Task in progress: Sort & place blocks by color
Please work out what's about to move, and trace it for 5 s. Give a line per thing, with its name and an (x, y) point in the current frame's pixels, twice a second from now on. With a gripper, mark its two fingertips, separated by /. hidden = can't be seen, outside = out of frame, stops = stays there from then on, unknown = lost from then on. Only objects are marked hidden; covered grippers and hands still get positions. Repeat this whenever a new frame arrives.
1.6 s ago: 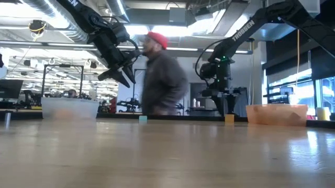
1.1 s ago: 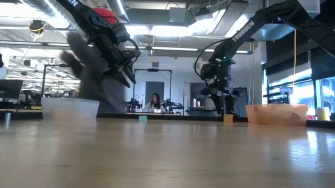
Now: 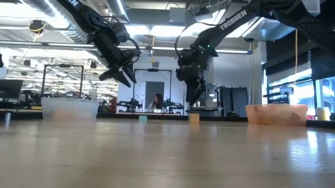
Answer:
orange block: (194, 118) (194, 118) (194, 118) (194, 118) (193, 117) (186, 109) (180, 90) (180, 81) (180, 72) (181, 64) (183, 56)
robot's left gripper: (131, 85)/(136, 82) (131, 85)/(135, 82) (131, 85)/(135, 82) (131, 85)/(135, 82) (131, 85)/(135, 82) (132, 85)/(135, 83) (131, 85)/(134, 84) (141, 82)/(138, 83) (142, 82)/(138, 85) (147, 74)/(143, 76) (150, 50)/(147, 52)
robot's right gripper: (187, 102)/(190, 105) (200, 106)/(197, 108) (197, 109)/(193, 110) (197, 117)/(193, 117) (191, 122)/(189, 122) (184, 113)/(183, 114) (174, 88)/(173, 89) (170, 68)/(170, 71) (175, 69)/(176, 73) (177, 67)/(177, 71) (181, 50)/(181, 55)

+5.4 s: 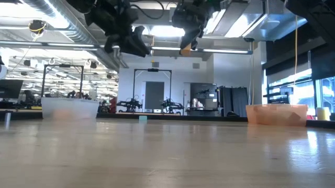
orange block: (185, 50) (186, 50) (186, 50) (186, 50) (186, 50) (186, 50) (186, 50) (184, 48) (182, 47) (180, 42) (176, 36)
robot's left gripper: (149, 52)/(146, 54) (150, 52)/(147, 55) (149, 54)/(146, 57) (147, 56)/(145, 59) (146, 58)/(143, 61) (147, 56)/(141, 63) (148, 56)/(141, 64) (147, 56)/(141, 63) (152, 52)/(146, 57) (169, 26)/(164, 36) (173, 21)/(169, 32)
robot's right gripper: (182, 48)/(181, 53) (183, 49)/(182, 53) (183, 49)/(182, 53) (183, 49)/(182, 53) (183, 49)/(182, 53) (183, 49)/(182, 53) (183, 49)/(182, 53) (180, 46)/(179, 51) (179, 46)/(178, 51) (176, 39)/(175, 45) (172, 30)/(169, 37)

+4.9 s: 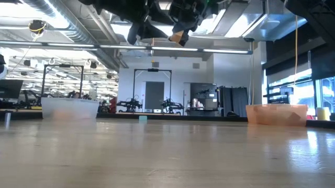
orange block: (177, 37) (174, 33) (171, 30) (151, 42) (118, 60) (86, 79) (74, 90) (70, 107) (68, 113) stops
robot's left gripper: (173, 23)/(168, 34) (174, 21)/(170, 33) (176, 27)/(174, 35) (171, 35)/(169, 40) (136, 57)/(136, 60) (88, 82)/(92, 83) (74, 94)/(80, 96) (76, 94)/(86, 96) (122, 84)/(130, 80) (141, 100)/(148, 97) (142, 113)/(150, 110)
robot's right gripper: (173, 32)/(171, 39) (166, 23)/(163, 30) (165, 23)/(162, 29) (166, 28)/(162, 39) (179, 53)/(179, 58) (188, 61)/(191, 64) (185, 60)/(188, 63) stops

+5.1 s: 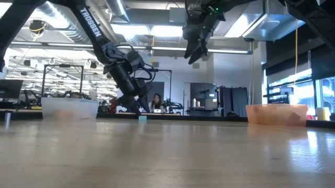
teal block: (143, 119) (154, 119) (155, 120) (154, 121) (153, 121) (153, 121) (153, 121) (153, 121) (153, 120) (158, 111) (180, 80)
robot's left gripper: (141, 114)/(148, 111) (147, 118)/(154, 113) (145, 125)/(148, 119) (136, 84)/(139, 80) (114, 56)/(119, 54) (111, 53)/(116, 51) (111, 53)/(116, 50) (111, 53)/(117, 50) (111, 53)/(117, 50) (111, 53)/(116, 51) (110, 54)/(113, 53)
robot's right gripper: (185, 58)/(189, 64) (185, 58)/(189, 64) (187, 58)/(190, 64) (186, 55)/(183, 61) (169, 80)/(160, 82) (162, 103)/(154, 101) (161, 119)/(153, 114) (160, 128)/(152, 125) (158, 129)/(155, 129) (155, 113)/(155, 116) (178, 78)/(178, 84)

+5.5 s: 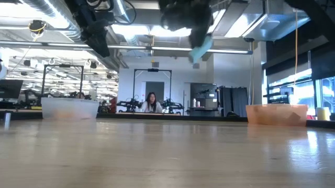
teal block: (201, 49) (305, 29) hidden hidden hidden hidden hidden hidden hidden hidden hidden
robot's left gripper: (106, 56)/(109, 55) (106, 56)/(109, 55) (107, 56)/(110, 55) (108, 55)/(111, 54) (116, 42)/(110, 35) (111, 47)/(105, 40) (110, 47)/(105, 42) (106, 45)/(105, 45) (94, 11)/(94, 11) outside outside
robot's right gripper: (200, 49)/(200, 56) (295, 28)/(297, 36) outside outside outside outside outside outside outside (227, 7)/(227, 7) outside

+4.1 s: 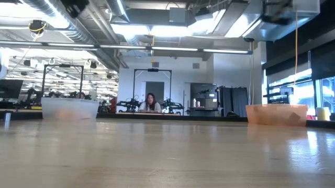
robot's left gripper: (89, 3)/(89, 3) outside outside (84, 6)/(84, 6) (91, 28)/(91, 28) (93, 38)/(93, 38) (94, 47)/(94, 47) (93, 57)/(93, 57) stops
robot's right gripper: outside (233, 7)/(233, 7) outside outside outside (273, 19)/(273, 19) (263, 51)/(263, 51) stops

